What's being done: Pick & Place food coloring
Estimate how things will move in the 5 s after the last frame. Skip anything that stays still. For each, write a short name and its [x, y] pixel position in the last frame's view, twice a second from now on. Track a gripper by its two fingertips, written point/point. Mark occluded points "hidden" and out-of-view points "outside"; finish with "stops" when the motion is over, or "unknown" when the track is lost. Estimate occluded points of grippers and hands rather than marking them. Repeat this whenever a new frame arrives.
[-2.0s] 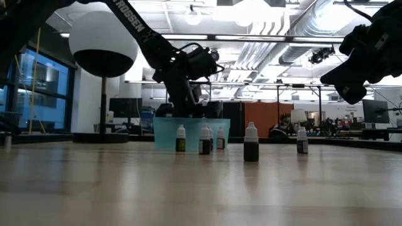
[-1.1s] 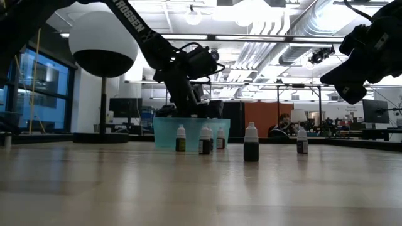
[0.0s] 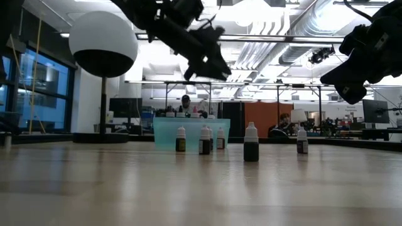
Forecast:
robot's left gripper: [226, 80]/[232, 75] [217, 61]/[219, 54] [192, 33]/[192, 24] outside [139, 2]/outside [148, 67]/[143, 60] [163, 99]/[159, 98] [178, 115]/[176, 116] [178, 117]/[175, 116] [183, 123]/[180, 124] [184, 123]/[180, 123]

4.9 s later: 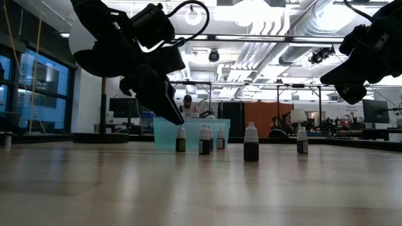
food coloring bottle with yellow label: [181, 138] [181, 138] [181, 138] [182, 138] [181, 137] [181, 136] [181, 134] [178, 87] [179, 70] [182, 75] [188, 87]
robot's left gripper: [183, 123]/[180, 124] [186, 133]/[184, 134] [186, 134]/[183, 135] [186, 134]/[183, 134] [185, 134]/[184, 134] [185, 133]/[185, 133] [185, 128]/[184, 128] [182, 82]/[182, 80] [177, 54]/[178, 52] [179, 54]/[180, 52] [191, 83]/[193, 83]

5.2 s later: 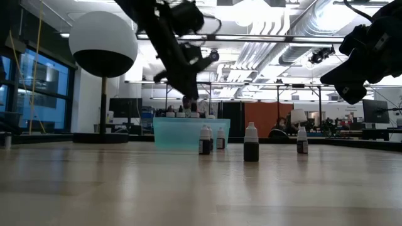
robot's left gripper: [194, 99]/[196, 99] [205, 119]/[207, 118] [211, 117]/[214, 117] [212, 123]/[214, 123] [212, 125]/[215, 124] [209, 129]/[211, 129] [208, 130]/[211, 130] [206, 130]/[211, 130] [208, 129]/[213, 129] [215, 104]/[220, 103] [217, 63]/[221, 59]

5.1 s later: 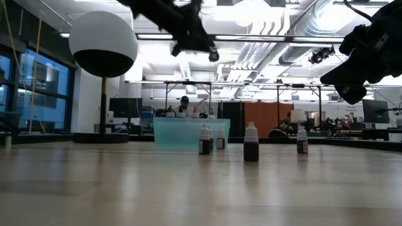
robot's left gripper: [213, 52]/[215, 47] [173, 0]/outside [142, 26]/[140, 17] [156, 77]/[151, 73] [171, 112]/[166, 112] [196, 105]/[194, 105] [204, 98]/[201, 97] [207, 112]/[200, 110] [208, 124]/[201, 123] [209, 139]/[203, 139] [209, 138]/[205, 138]

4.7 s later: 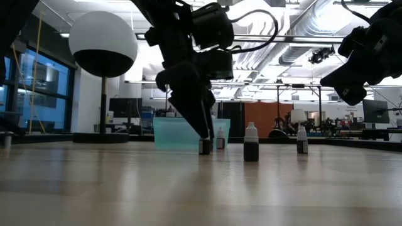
food coloring bottle with white label: [205, 140] [205, 140] [205, 140] [206, 136] [211, 114] [211, 79] [196, 73] [188, 70] hidden hidden hidden
robot's left gripper: [211, 138]/[205, 138] [209, 138]/[205, 138] [205, 139]/[203, 139] [206, 139]/[204, 138] [211, 114]/[210, 113] [211, 78]/[211, 77] [191, 62]/[193, 60] [183, 90]/[187, 90] [171, 120]/[175, 120] [170, 121]/[174, 121] [170, 127]/[174, 127]

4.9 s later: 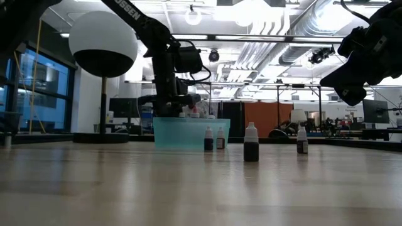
robot's left gripper: [170, 127]/[174, 127] [169, 126]/[173, 127] [170, 128]/[174, 128] [168, 128]/[175, 128] [167, 127]/[175, 128] [173, 122]/[180, 123] [183, 103]/[190, 101] [212, 71]/[214, 63] [204, 70]/[203, 66] [197, 92]/[197, 87] [210, 102]/[211, 100]

